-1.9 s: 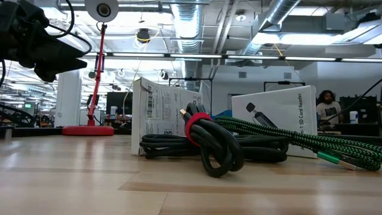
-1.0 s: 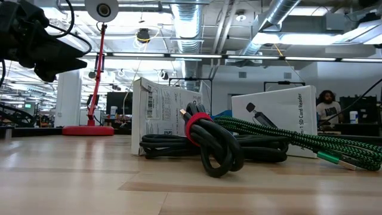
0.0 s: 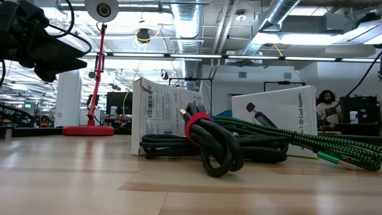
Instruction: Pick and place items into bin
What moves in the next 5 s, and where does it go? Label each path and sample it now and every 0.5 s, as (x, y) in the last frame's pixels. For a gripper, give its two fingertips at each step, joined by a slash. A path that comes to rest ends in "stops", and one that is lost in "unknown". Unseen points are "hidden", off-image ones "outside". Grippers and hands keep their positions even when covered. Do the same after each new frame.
robot's right gripper: outside outside outside outside outside outside outside outside (263, 8)/(271, 28) (269, 34)/(277, 47) (267, 34)/(276, 48)

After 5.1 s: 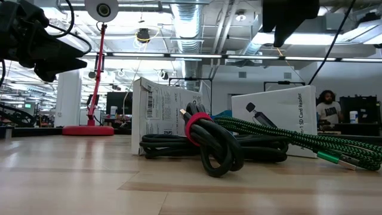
robot's right gripper: (266, 33)/(276, 48) (265, 34)/(277, 48) (263, 44)/(274, 56) (269, 81)/(276, 84) (263, 85)/(271, 87) (260, 85)/(269, 87) (261, 85)/(268, 86) (268, 97)/(273, 96) (270, 104)/(275, 101) (269, 104)/(274, 102) (269, 103)/(271, 103)

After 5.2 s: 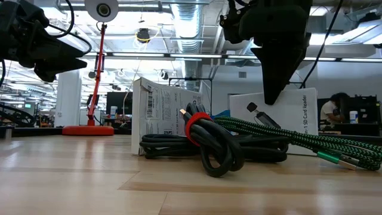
white SD card reader box: (274, 122) (280, 118) (286, 114) (263, 103) (241, 92) (218, 81) (211, 81) (204, 82) (197, 82) (192, 79) (193, 80)
robot's right gripper: (269, 103)/(271, 103) (276, 104)/(277, 103) (279, 94)/(280, 93) (264, 62)/(265, 63) (237, 55)/(238, 55) (217, 73)/(218, 72) (205, 75)/(205, 74) (201, 74)/(201, 73) (198, 73)/(198, 73) (194, 71)/(194, 71) (195, 72)/(195, 72)

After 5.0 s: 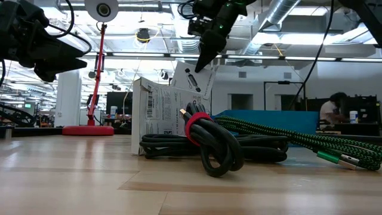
white SD card reader box: (193, 80) (192, 83) (191, 87) (191, 90) (192, 92) (192, 95) (193, 96) (193, 96) (193, 96) hidden hidden
robot's right gripper: (195, 72)/(195, 72) (193, 73)/(193, 73) (193, 80)/(193, 81) (196, 87)/(196, 87) (196, 87)/(196, 87) (195, 87)/(195, 87) (195, 87)/(195, 87) (195, 86)/(195, 87) (195, 86)/(195, 87) (194, 86)/(194, 86) (191, 84)/(191, 84)

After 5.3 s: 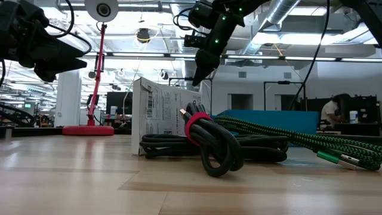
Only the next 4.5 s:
robot's left gripper: (86, 64)/(82, 56) (86, 64)/(82, 56) (86, 64)/(82, 56) (87, 64)/(83, 56) (88, 59)/(84, 51) (91, 22)/(81, 4) (123, 7)/outside (150, 26)/(153, 6) (154, 66)/(164, 51) (163, 68)/(175, 53)
robot's right gripper: (193, 85)/(193, 84) (201, 76)/(201, 73) (234, 42)/(232, 42) (265, 19)/(263, 21) outside/(282, 0) outside outside outside outside outside

